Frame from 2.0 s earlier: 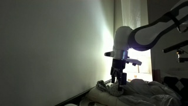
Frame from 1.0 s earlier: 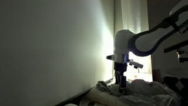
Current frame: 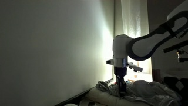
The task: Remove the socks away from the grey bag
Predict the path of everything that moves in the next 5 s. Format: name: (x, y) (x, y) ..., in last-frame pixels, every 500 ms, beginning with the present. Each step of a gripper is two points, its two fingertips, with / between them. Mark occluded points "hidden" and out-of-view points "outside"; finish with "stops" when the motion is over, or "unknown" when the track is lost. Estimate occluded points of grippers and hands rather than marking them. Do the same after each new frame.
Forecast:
gripper: (119, 92)/(121, 96) (119, 90)/(120, 92) (120, 85)/(121, 87) (119, 83)/(122, 87) (118, 81)/(122, 89) (118, 81)/(122, 89) (118, 81)/(122, 89) (118, 82)/(123, 90) (117, 82)/(122, 90) (118, 84)/(120, 89) (118, 86)/(119, 87)

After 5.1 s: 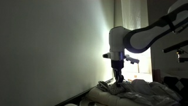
grey patterned socks: (111, 88) (108, 85) (105, 82) (103, 87) (101, 93) (102, 98) (104, 103) stops
gripper: (118, 85)/(118, 87) (114, 78)/(114, 79) (110, 76)/(111, 77) (107, 78)/(109, 79) (104, 78)/(105, 80) (102, 75)/(108, 84) (106, 73)/(114, 83) (116, 80)/(124, 90) (120, 83)/(128, 92) (125, 77)/(133, 86) (132, 76)/(141, 84)

